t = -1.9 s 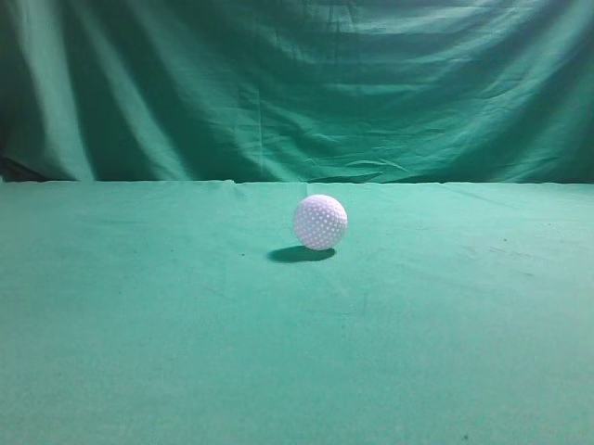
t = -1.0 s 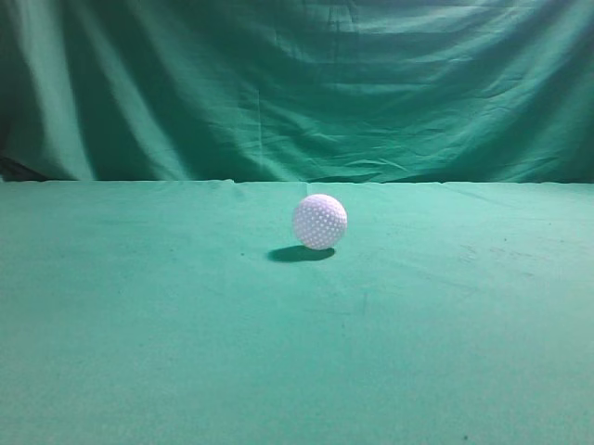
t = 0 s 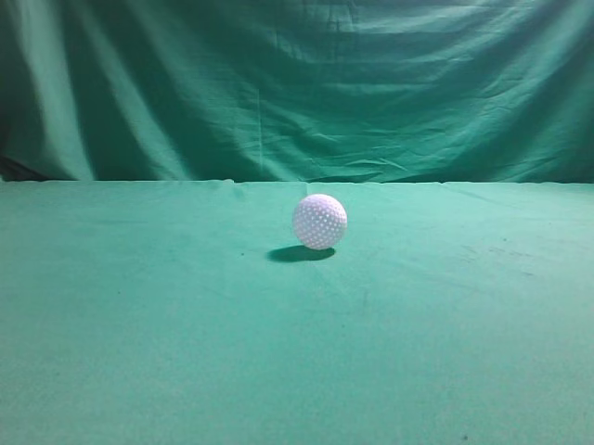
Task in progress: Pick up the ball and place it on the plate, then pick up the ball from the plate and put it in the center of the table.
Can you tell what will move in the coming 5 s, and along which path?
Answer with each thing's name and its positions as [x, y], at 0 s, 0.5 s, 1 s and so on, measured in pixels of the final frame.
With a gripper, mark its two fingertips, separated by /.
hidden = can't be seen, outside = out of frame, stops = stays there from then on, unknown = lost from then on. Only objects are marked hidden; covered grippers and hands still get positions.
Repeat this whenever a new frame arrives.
white dimpled ball: [319, 222] [319, 222] [319, 222] [319, 222] [319, 222] [319, 222] [306, 202] [293, 183] [257, 139] [67, 54] hidden
left gripper: outside outside outside [139, 35]/[124, 49] [237, 127]/[216, 131] [341, 186]/[292, 174] [333, 188]/[289, 174] [319, 187]/[282, 173] [284, 160]/[252, 147] [96, 73]/[66, 65] outside

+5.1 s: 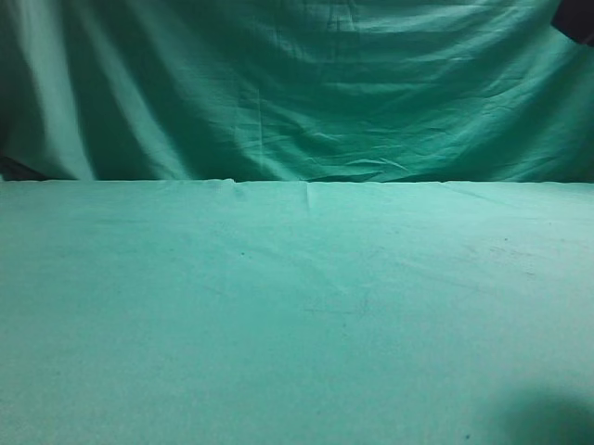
white dimpled ball: hidden hidden hidden hidden hidden [5, 219] [123, 235] [263, 247] [353, 250] [430, 250] [444, 244]
right gripper: [563, 32]/[590, 44] [563, 32]/[590, 44] [562, 32]/[590, 44] [562, 32]/[589, 44] [563, 33]/[590, 44] [569, 38]/[592, 47] [565, 46]/[591, 56] [526, 79]/[577, 95] [463, 162]/[530, 158] [395, 258]/[474, 227] [390, 271]/[458, 238]

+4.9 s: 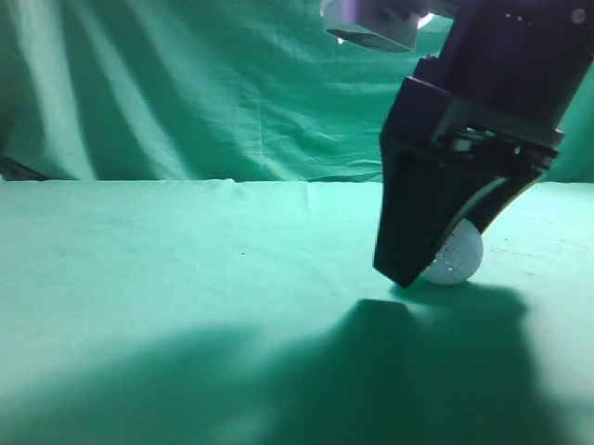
white dimpled ball: [448, 250] [431, 225] [378, 163] [316, 156] [266, 191] [250, 210] [265, 210] [270, 210] stops
right gripper: [389, 277]/[460, 244] [392, 250]/[449, 221] [342, 182]/[395, 171] [283, 171]/[331, 168] [235, 207]/[281, 202] [199, 233]/[267, 219] outside outside outside outside outside

